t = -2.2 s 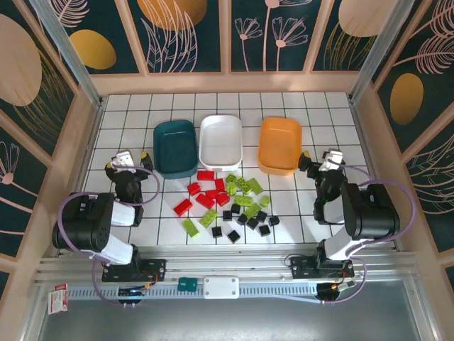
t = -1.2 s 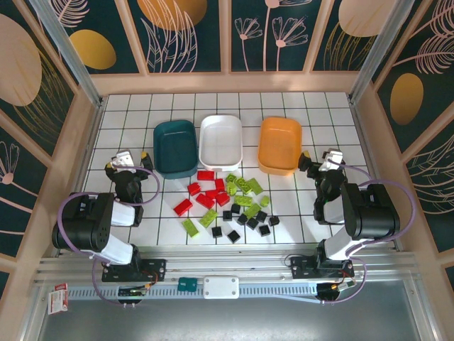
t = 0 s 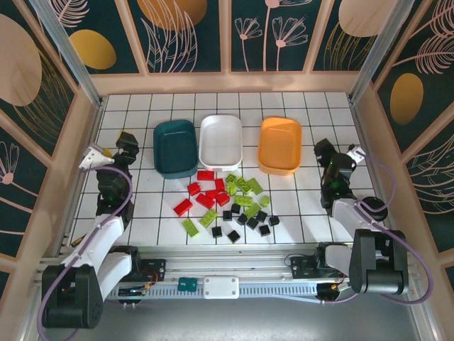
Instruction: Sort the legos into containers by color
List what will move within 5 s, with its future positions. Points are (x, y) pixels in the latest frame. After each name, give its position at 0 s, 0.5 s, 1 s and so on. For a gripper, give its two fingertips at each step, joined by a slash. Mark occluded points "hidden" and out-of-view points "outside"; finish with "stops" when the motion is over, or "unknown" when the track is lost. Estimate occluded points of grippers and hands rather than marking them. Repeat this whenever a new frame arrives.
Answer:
long green lego brick: (231, 188) (231, 188) (231, 188) hidden hidden (252, 161) hidden (279, 162) hidden hidden hidden
robot's left gripper: (107, 148)/(122, 132) (127, 155)/(138, 142) (141, 167)/(152, 155) (146, 171)/(158, 160) (147, 171)/(160, 160) (159, 174)/(172, 164) (161, 186)/(177, 178) (168, 202)/(187, 197) (169, 205)/(189, 203) (180, 207)/(193, 206) (184, 205)/(189, 205)
robot's right gripper: (326, 142)/(339, 156) (250, 160)/(267, 159) (225, 183)/(238, 176) (224, 189)/(233, 183) (227, 184)/(231, 182) (271, 147)/(276, 146) (281, 151)/(291, 153) (273, 153)/(285, 155) (273, 157)/(285, 159) stops

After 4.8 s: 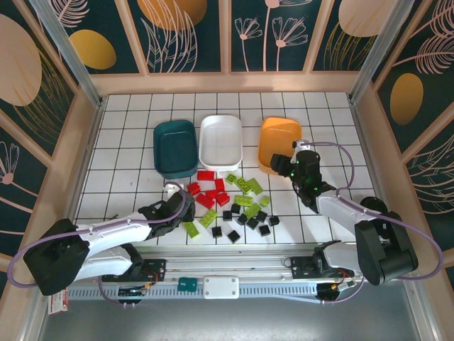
teal container: (175, 148) (175, 148) (175, 148) (176, 149) (185, 147) stops
white container: (221, 143) (221, 143) (221, 143) (221, 143) (229, 142) stops
robot's left gripper: (183, 206)/(190, 205) (183, 200)/(187, 200) (169, 149)/(173, 147) (184, 144)/(189, 144) (197, 144)/(201, 143) (183, 132)/(202, 128) (168, 168)/(189, 162) (164, 184)/(184, 177) (165, 187)/(185, 179) (165, 187)/(185, 180) (159, 177)/(181, 168)
robot's right gripper: (275, 156)/(287, 158) (276, 157)/(288, 159) (277, 157)/(289, 159) (279, 158)/(291, 160) (277, 160)/(289, 163) (275, 165)/(287, 167) (270, 180)/(282, 181) (254, 198)/(267, 197) (254, 196)/(268, 195) (262, 187)/(276, 187) (280, 175)/(294, 179)

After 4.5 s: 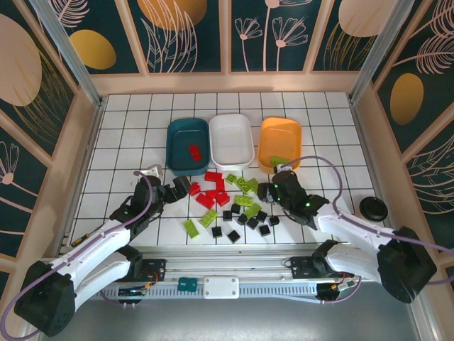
small green lego brick: hidden hidden hidden hidden hidden (269, 174) (281, 144) (275, 144) hidden (275, 139) (275, 139)
robot's left gripper: (165, 187)/(185, 180) (159, 177)/(181, 168) (162, 176)/(183, 168) (162, 179)/(182, 170) (161, 180)/(182, 172) (159, 177)/(180, 170) (154, 153)/(179, 145) (165, 151)/(189, 142) (167, 172)/(188, 163) (167, 202)/(187, 193) (180, 189)/(196, 183)
robot's right gripper: (262, 187)/(275, 187) (280, 175)/(294, 179) (263, 197)/(277, 198) (256, 199)/(269, 199) (260, 198)/(268, 197) (264, 180)/(271, 180) (278, 145)/(284, 146) (276, 130)/(289, 135) (271, 140)/(284, 144) (264, 178)/(275, 180) (270, 178)/(282, 181)

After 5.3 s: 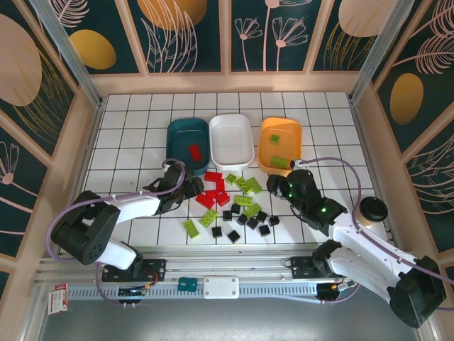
small black lego brick: (274, 221) (274, 221) (274, 221) (274, 221) hidden hidden hidden hidden (226, 141) stops
robot's left gripper: (185, 189)/(199, 184) (184, 181)/(192, 178) (182, 148)/(190, 145) (176, 146)/(197, 138) (168, 174)/(186, 165) (167, 181)/(185, 171) (166, 181)/(184, 172) (164, 186)/(182, 177) (163, 190)/(182, 181) (163, 193)/(181, 183) (163, 196)/(181, 187)
robot's right gripper: (271, 178)/(284, 181) (272, 178)/(284, 180) (271, 183)/(283, 186) (269, 198)/(281, 200) (267, 214)/(280, 216) (267, 217)/(278, 219) (265, 210)/(272, 211) (228, 146)/(235, 145) (223, 141)/(236, 140) (243, 203)/(257, 200) (254, 229)/(268, 227)

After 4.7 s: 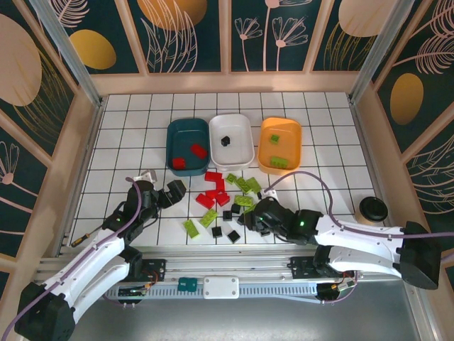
small black lego brick: (265, 230) hidden hidden hidden hidden (231, 146) (231, 146) (231, 146) (231, 146) hidden hidden
long green lego brick: (191, 228) (191, 228) (191, 228) (191, 228) (191, 228) hidden hidden (192, 232) hidden hidden (275, 151)
robot's left gripper: (163, 194)/(181, 185) (163, 196)/(181, 187) (163, 196)/(181, 187) (164, 197)/(182, 188) (172, 205)/(188, 200) (179, 223)/(198, 221) (181, 225)/(196, 225) (183, 223)/(192, 224) (195, 205)/(202, 205) (253, 149)/(260, 149) (270, 139)/(286, 140)
robot's right gripper: (249, 216)/(262, 214) (258, 231)/(271, 230) (257, 218)/(262, 217) (232, 144)/(237, 144) (224, 141)/(236, 140) (235, 165)/(248, 164) (243, 168)/(255, 167) (246, 168)/(259, 167) (256, 169)/(269, 169) (278, 161)/(289, 164) (280, 166)/(292, 169)

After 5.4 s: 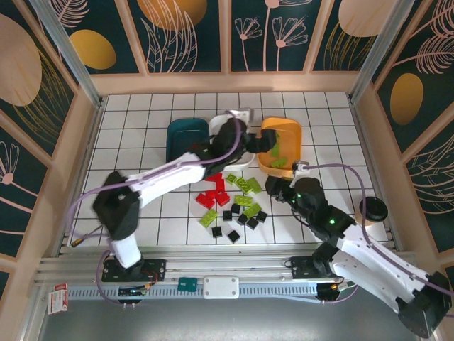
small black lego brick: (261, 216) hidden hidden hidden hidden hidden hidden (226, 159) (226, 159) hidden hidden
long green lego brick: (208, 218) (208, 218) (208, 218) (208, 218) (208, 218) hidden hidden hidden hidden (250, 160) hidden
robot's left gripper: (249, 132)/(272, 133) (200, 177)/(221, 175) (184, 188)/(204, 185) (179, 192)/(199, 188) (176, 201)/(196, 197) (182, 210)/(199, 209) (196, 213)/(214, 216) (200, 213)/(215, 217) (215, 202)/(222, 203) (261, 143)/(267, 144) (273, 141)/(288, 143)
robot's right gripper: (269, 177)/(281, 179) (259, 207)/(271, 208) (258, 213)/(270, 214) (265, 206)/(271, 207) (228, 150)/(234, 150) (218, 144)/(231, 143) (233, 159)/(246, 158) (244, 164)/(257, 164) (258, 165)/(271, 166) (274, 170)/(286, 173) (274, 175)/(287, 178)

